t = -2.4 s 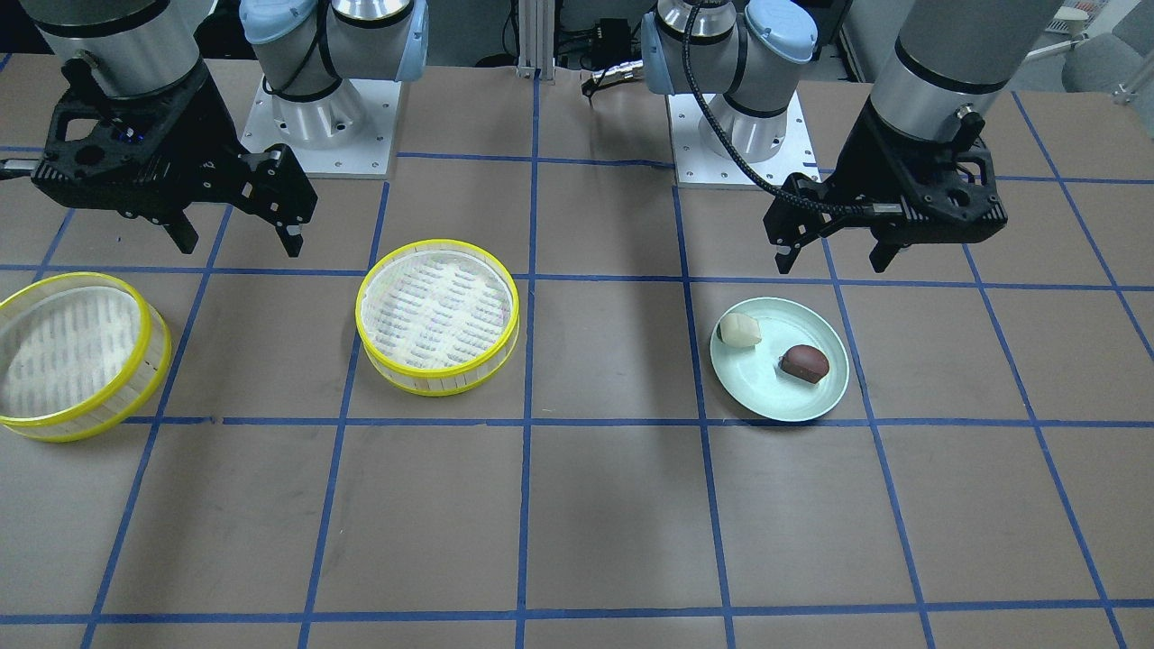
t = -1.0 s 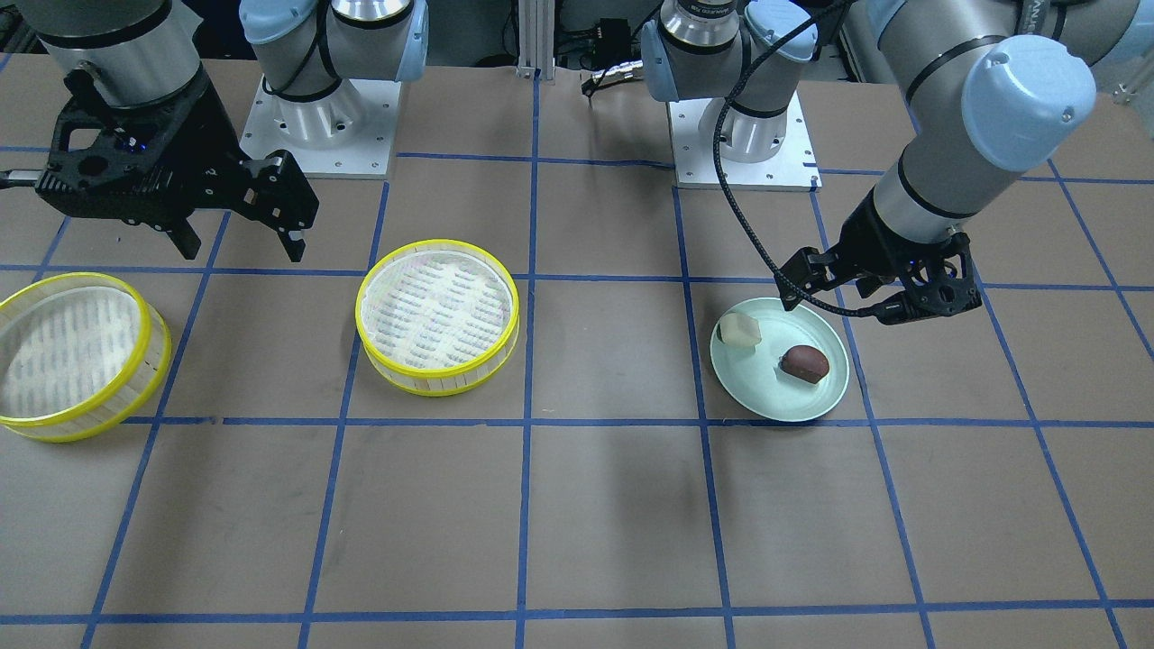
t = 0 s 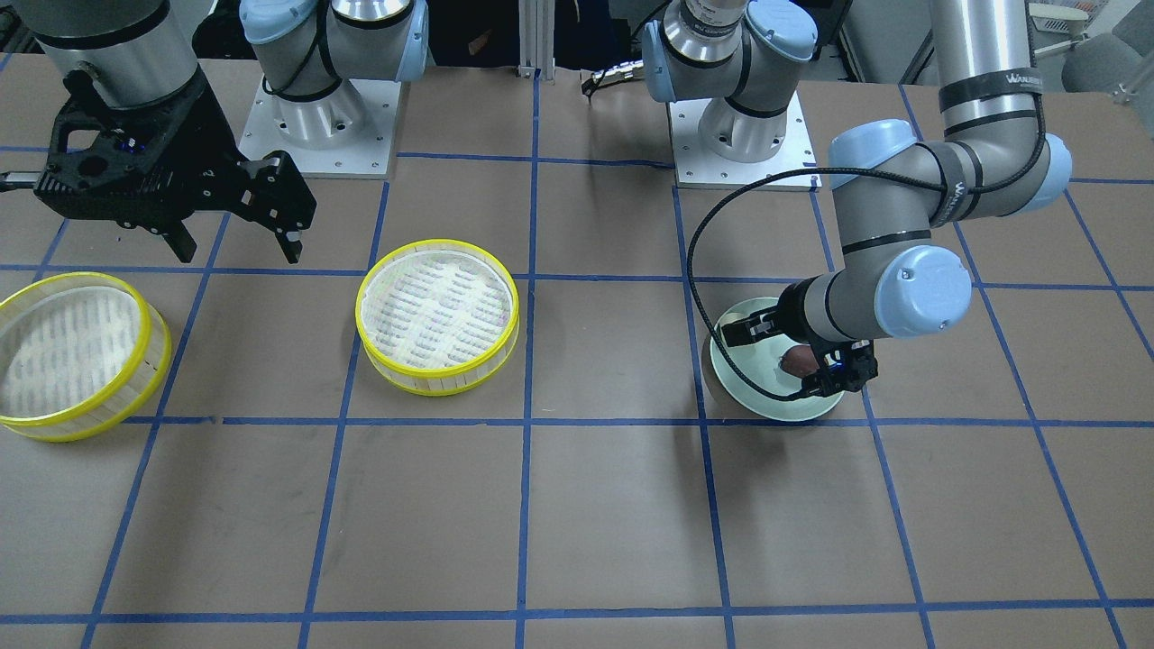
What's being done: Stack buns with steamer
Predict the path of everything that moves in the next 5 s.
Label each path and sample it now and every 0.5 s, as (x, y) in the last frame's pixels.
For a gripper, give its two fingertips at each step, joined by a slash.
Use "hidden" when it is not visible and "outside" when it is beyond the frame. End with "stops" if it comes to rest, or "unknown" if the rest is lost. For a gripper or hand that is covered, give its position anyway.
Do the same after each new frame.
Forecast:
white bun: (739, 332) hidden hidden hidden (701, 323) (664, 320) (591, 314) (518, 308) (471, 316) (466, 331) (474, 321)
yellow-rimmed steamer tray: (76, 355) (76, 355) (76, 355) (76, 355) (76, 355) (76, 355) (76, 355) (76, 355) (77, 368) (80, 377) (102, 342)
robot's left gripper: (784, 310)/(730, 331) (771, 316)/(721, 336) (760, 312)/(717, 330) (742, 319)/(735, 322) (749, 322)/(744, 324) (632, 301)/(629, 303) (516, 293)/(513, 295) (487, 292)/(484, 294) (487, 282)/(472, 291) (538, 287)/(483, 316) (676, 333)/(612, 352)
robot's right gripper: (294, 256)/(197, 255) (295, 259)/(198, 259) (293, 280)/(196, 281) (278, 282)/(178, 282) (216, 274)/(116, 265) (79, 327)/outside outside outside (0, 402)/outside outside outside

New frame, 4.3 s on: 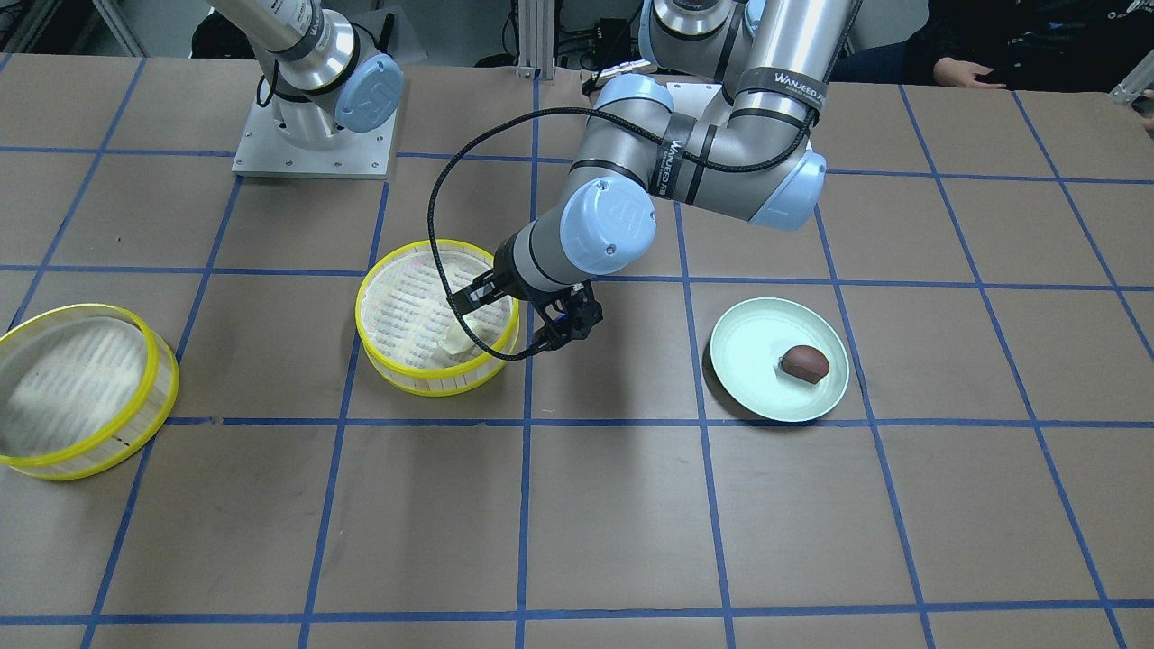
brown bun: (804, 362) (804, 362) (804, 362) (804, 362) (804, 362) hidden hidden (797, 355) (765, 349) (721, 340) (681, 332)
yellow-rimmed steamer tray: (79, 389) (81, 349) (177, 333) (285, 319) (394, 306) (427, 293) (432, 290) (432, 292) (432, 289) (431, 286) (431, 280)
robot's left gripper: (511, 277)/(465, 303) (624, 324)/(562, 346) (778, 343)/(710, 355) (857, 348)/(788, 350) (842, 346)/(780, 347) (833, 364)/(773, 361) (827, 368)/(771, 365) (810, 373)/(789, 372) (797, 383)/(790, 384) (749, 366)/(744, 368) (704, 349)/(700, 350)
robot's right gripper: outside outside (48, 329)/(40, 329) (242, 316)/(235, 316) (325, 300)/(318, 300) (349, 288)/(342, 288) (347, 285)/(340, 285) (352, 288)/(338, 288) (372, 281)/(316, 280) (363, 271)/(331, 271) (347, 280)/(340, 280)

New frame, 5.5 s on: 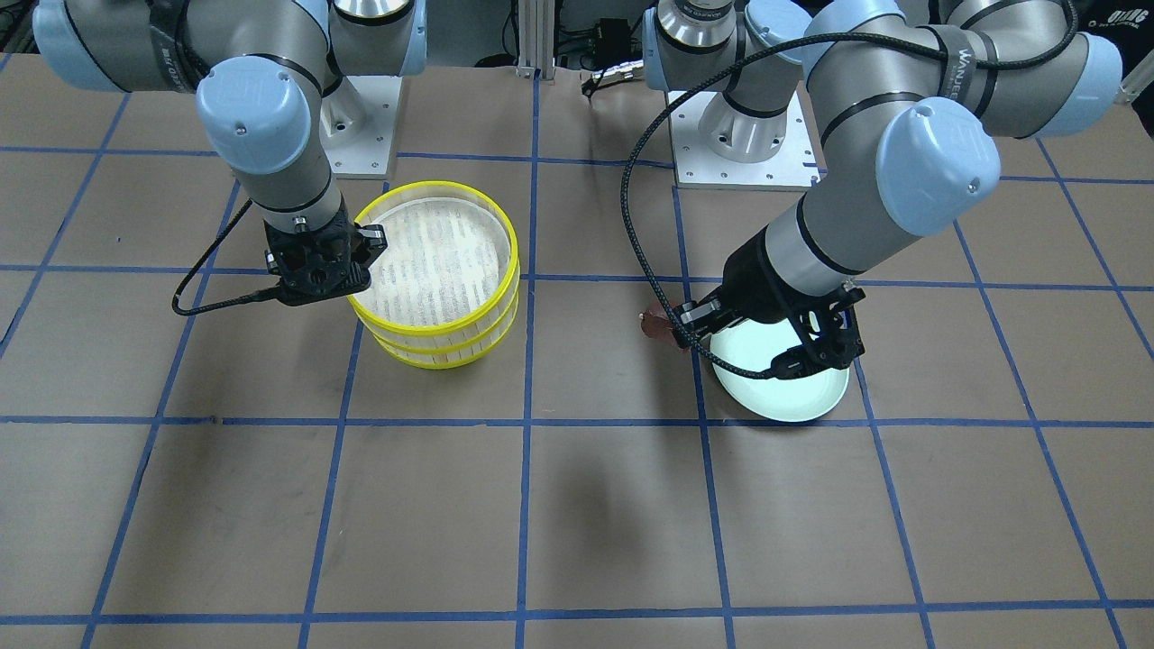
brown bun: (658, 323) (645, 317) (631, 311) (615, 305) (602, 301) (601, 300) (600, 299) (600, 299) (600, 299) (600, 299) (582, 293)
robot's left gripper: (684, 339)/(679, 340) (665, 329)/(661, 331) (659, 327)/(654, 329) (635, 319)/(631, 320) (624, 314)/(619, 315) stops
robot's right gripper: (350, 282)/(343, 283) (351, 290)/(344, 293) (353, 290)/(348, 293) (355, 290)/(349, 293) (357, 291)/(351, 293) (358, 287)/(352, 289) (363, 283)/(357, 285) (363, 281)/(357, 283) (360, 283)/(354, 285) (359, 283)/(352, 286) (382, 267)/(325, 285)

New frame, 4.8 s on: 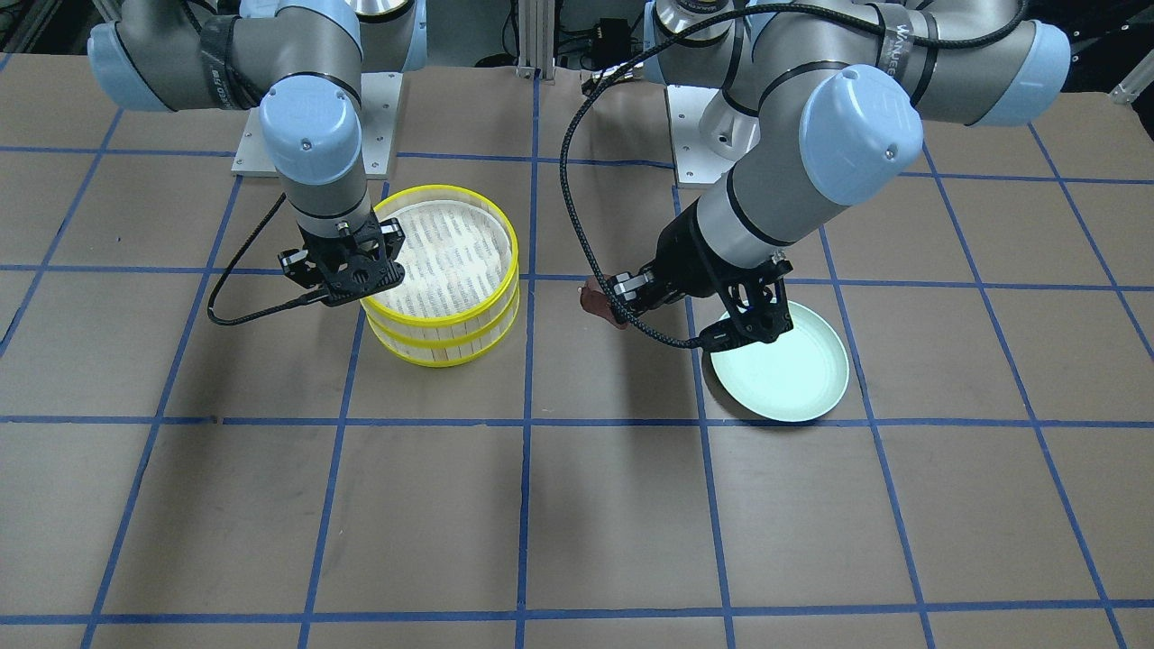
brown bun: (600, 299) (561, 286) (522, 274) (504, 264) (485, 254) (477, 255) stops
robot's left gripper: (622, 315)/(618, 316) (615, 313)/(611, 315) (546, 290)/(541, 291) (501, 262)/(497, 263) (492, 244)/(475, 249) (521, 242)/(456, 259) (626, 287)/(550, 296) (781, 306)/(698, 309) (873, 278)/(785, 279) (878, 259)/(791, 260) (876, 259)/(790, 260)
robot's right gripper: (372, 275)/(337, 287) (382, 273)/(313, 293) (357, 269)/(266, 279) (332, 255)/(228, 254) (325, 236)/(221, 232) stops

